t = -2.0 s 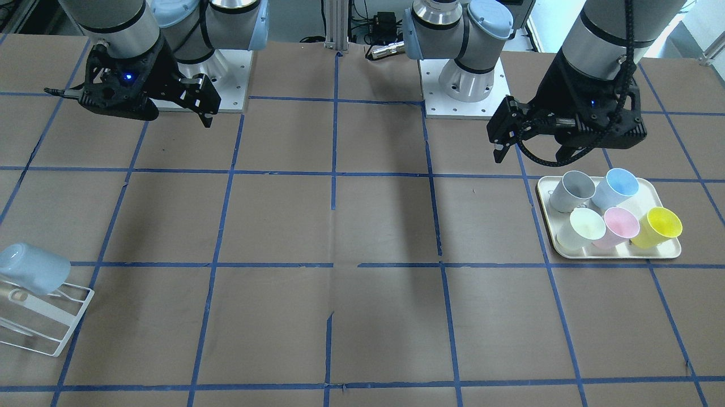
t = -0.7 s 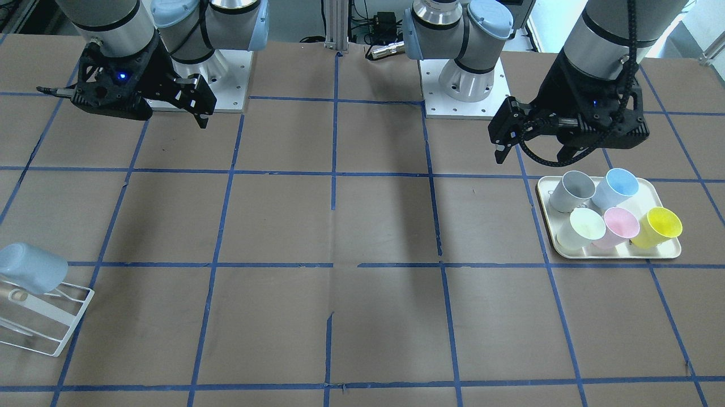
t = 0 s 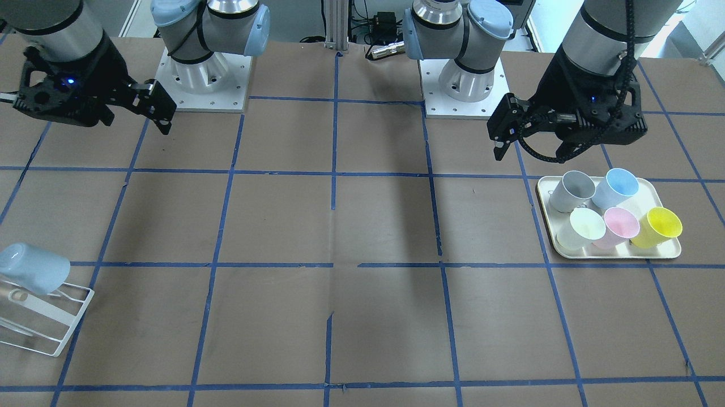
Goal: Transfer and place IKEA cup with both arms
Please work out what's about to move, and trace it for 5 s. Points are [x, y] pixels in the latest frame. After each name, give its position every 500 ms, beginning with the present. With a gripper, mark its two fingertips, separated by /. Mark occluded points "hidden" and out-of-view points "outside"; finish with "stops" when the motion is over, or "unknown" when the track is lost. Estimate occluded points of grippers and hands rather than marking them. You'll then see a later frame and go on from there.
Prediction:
robot's right gripper: [165, 130]/[113, 122] [89, 139]/[35, 136] [44, 184]/outside [35, 230]/outside [43, 247]/outside [45, 243]/outside [52, 240]/[6, 243] [53, 242]/[8, 245] [57, 247]/[12, 249] [44, 249]/[24, 250] [28, 234]/[28, 234]

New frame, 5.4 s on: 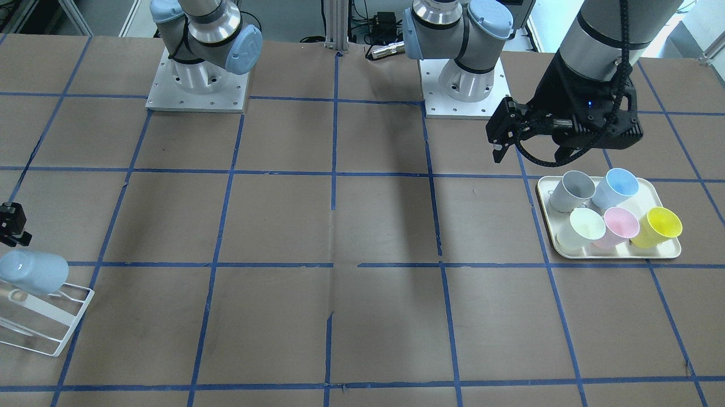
light blue cup: [33, 270] [34, 271] [38, 272] [42, 272] [44, 271] [45, 271] [44, 267] [41, 261] [29, 222] [76, 198] [134, 176]
white wire rack: [36, 310] [36, 310] [36, 310] [36, 310] [36, 310] [36, 310] [37, 309] [37, 306] [39, 296] stops
robot's right gripper: [27, 239]/[21, 240] [40, 247]/outside [47, 255]/outside [61, 266]/[13, 270] [60, 271]/[11, 275] [63, 269]/[16, 272] [58, 265]/[23, 267] [53, 257]/[18, 259] [37, 220]/[0, 222] [43, 161]/[4, 164] [114, 149]/[81, 162]

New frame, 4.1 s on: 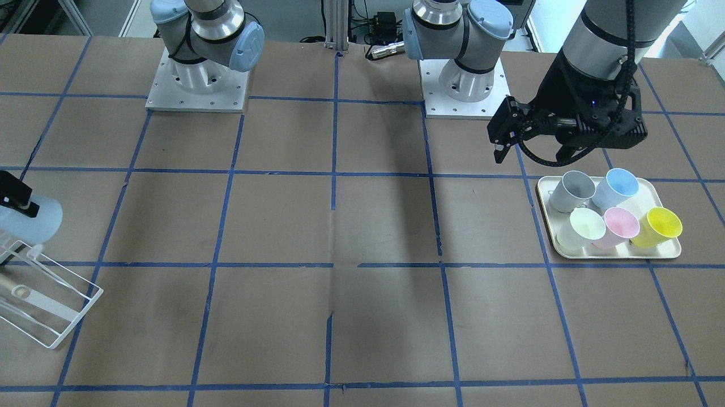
light blue cup: [27, 216] [85, 194] [143, 173] [201, 153] [260, 137] [316, 122] [318, 122] [321, 121] stops
robot's left gripper: [557, 162]/[500, 160] [557, 162]/[500, 160] [543, 164]/[495, 154] [481, 151]/[458, 113] [426, 162]/[440, 108] [374, 150]/[389, 95] [349, 129]/[362, 73] [338, 116]/[348, 69] [334, 95]/[337, 82] [335, 88]/[336, 86] [335, 88]/[335, 85]
robot's right gripper: [36, 211]/outside [48, 155]/[10, 159] [128, 149]/[97, 164] [209, 143]/[191, 165] [267, 128]/[262, 154] [309, 109]/[308, 136] [314, 111]/[312, 136] [315, 111]/[313, 136] [315, 112]/[313, 136] [307, 105]/[306, 138] [288, 120]/[281, 146]

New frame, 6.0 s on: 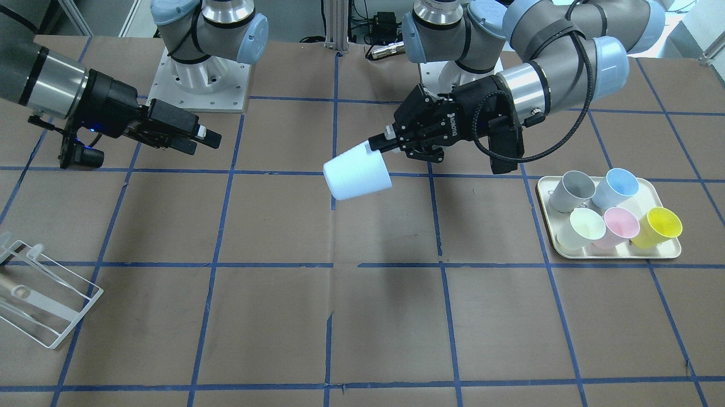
light blue cup: [358, 173] [505, 226] [618, 207] [685, 186] [691, 182] [682, 183] [666, 184] [648, 188] stops
robot's left gripper: [372, 150]/[371, 149] [500, 207]/[498, 206] [617, 194]/[615, 194] [680, 169]/[678, 168] [695, 162]/[693, 162] [681, 169]/[680, 169] [665, 171]/[664, 171] [670, 176]/[649, 172] [705, 165]/[672, 159] [678, 165]/[639, 163] [553, 158]/[510, 160]
robot's right gripper: [218, 143]/[196, 149] [172, 137]/[134, 129] [193, 138]/[145, 124] [198, 141]/[148, 127] stops

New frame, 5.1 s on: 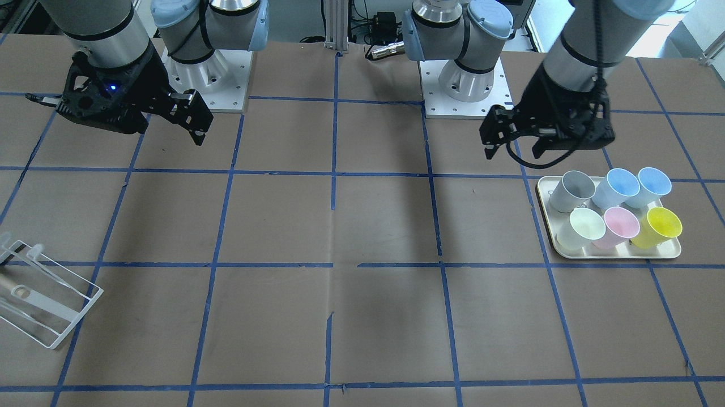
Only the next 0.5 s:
robot's left gripper: [533, 156]/[490, 157] [496, 153]/[448, 152]

